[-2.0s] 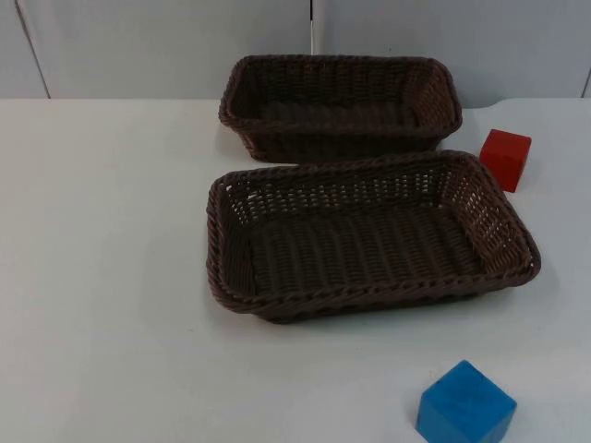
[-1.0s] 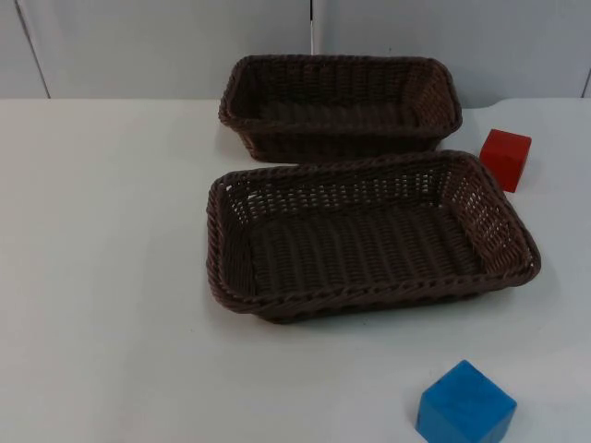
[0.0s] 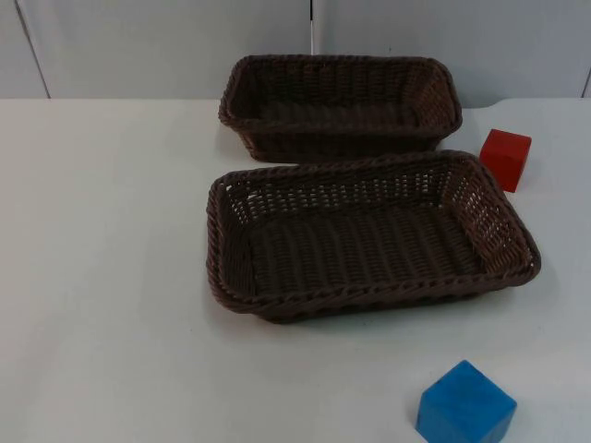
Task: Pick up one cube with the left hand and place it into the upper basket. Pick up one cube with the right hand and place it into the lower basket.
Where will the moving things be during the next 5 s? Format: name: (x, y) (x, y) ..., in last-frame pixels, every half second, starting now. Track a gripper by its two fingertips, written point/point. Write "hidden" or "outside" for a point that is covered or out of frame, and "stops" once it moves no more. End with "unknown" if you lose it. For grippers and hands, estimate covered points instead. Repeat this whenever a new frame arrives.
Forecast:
robot's left gripper: outside outside outside (40, 105)/(134, 127) (167, 171)/(261, 219) (272, 255)/(366, 322) (372, 275)/(474, 355) (406, 332)/(501, 428) (404, 331)/(491, 422) (430, 324)/(522, 413) (435, 371)/outside

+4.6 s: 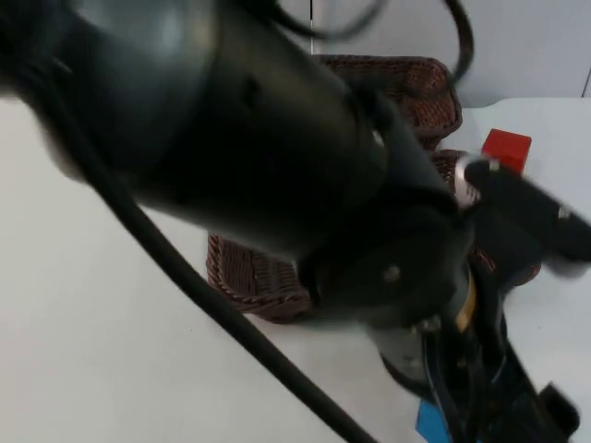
blue cube: (465, 409) (465, 409) (465, 409) (465, 409) (465, 409) (465, 409) (465, 409) (470, 395) (499, 336) (498, 305) (437, 255)
robot's left gripper: (427, 345)/(516, 435) (439, 370)/outside (453, 378)/outside (458, 379)/outside (451, 363)/outside (432, 371)/outside (440, 381)/outside (448, 392)/(496, 436) (490, 289)/(549, 330) (492, 280)/(551, 321) (453, 248)/(507, 282)

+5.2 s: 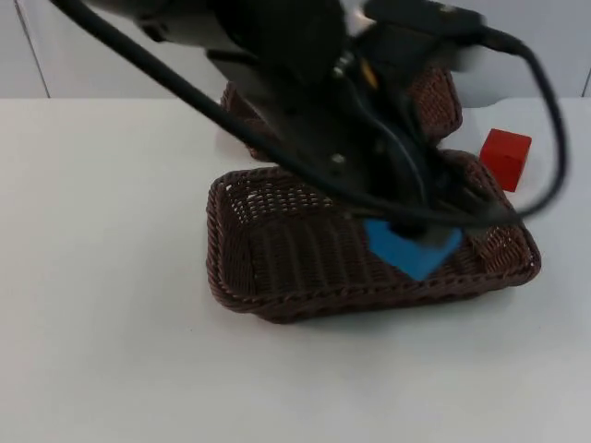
blue cube: (413, 234) (359, 96) (350, 66) (331, 83) (312, 99) (301, 110) stops
robot's left gripper: (398, 214)/(448, 239) (341, 81)/(386, 93) (333, 59)/(372, 64) (292, 60)/(327, 60) (288, 90)/(321, 91) (287, 99)/(320, 100) (274, 79)/(336, 81) (267, 4)/(336, 3) outside/(328, 2) outside outside

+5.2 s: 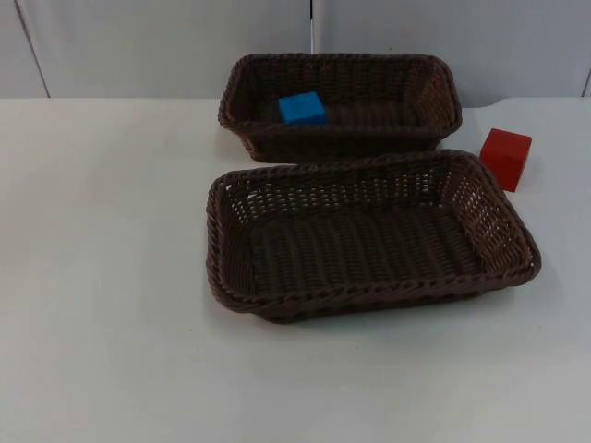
robot's left gripper: outside outside outside outside/(102, 50) outside/(12, 97) outside outside outside outside stops

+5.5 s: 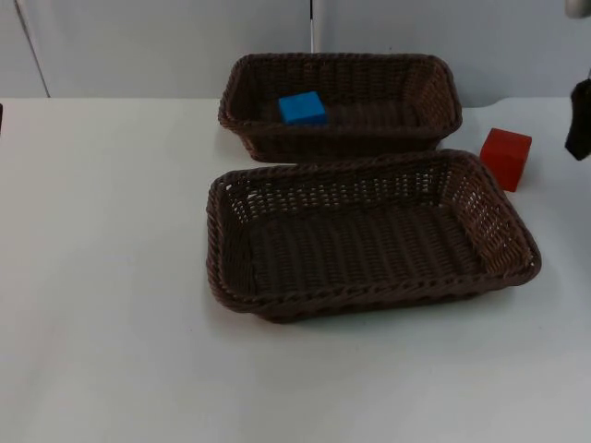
red cube: (504, 160) (504, 160) (504, 160) (511, 127) (524, 88) (552, 37) (539, 49) (469, 78) (399, 107) (368, 163) (361, 202)
robot's right gripper: (575, 148)/outside (509, 159)/(550, 127) (475, 181)/(509, 148) (480, 177)/(504, 153) (508, 87)/(526, 68) (528, 49)/(549, 34) (526, 40)/(553, 27) (470, 24)/(501, 12) (370, 110)/(403, 95) (336, 174)/(367, 153) (338, 212)/(368, 189)

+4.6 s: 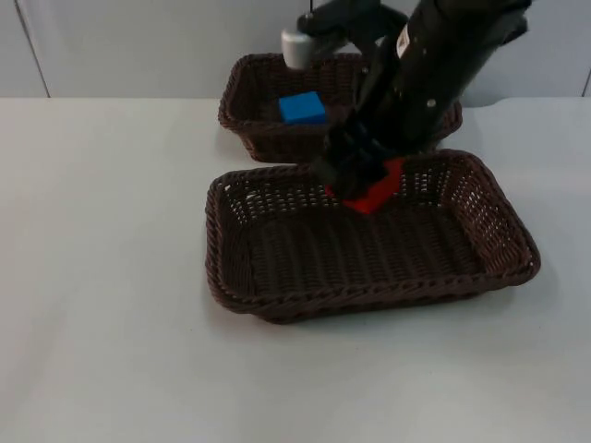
red cube: (364, 175) (360, 209) (358, 222) (357, 235) (356, 243) stops
robot's right gripper: (337, 186)/(367, 164) (336, 215)/(365, 192) (331, 260)/(361, 239) (322, 258)/(370, 225) (318, 188)/(371, 158) (344, 143)/(403, 113) (442, 127)/(511, 92) outside outside outside outside

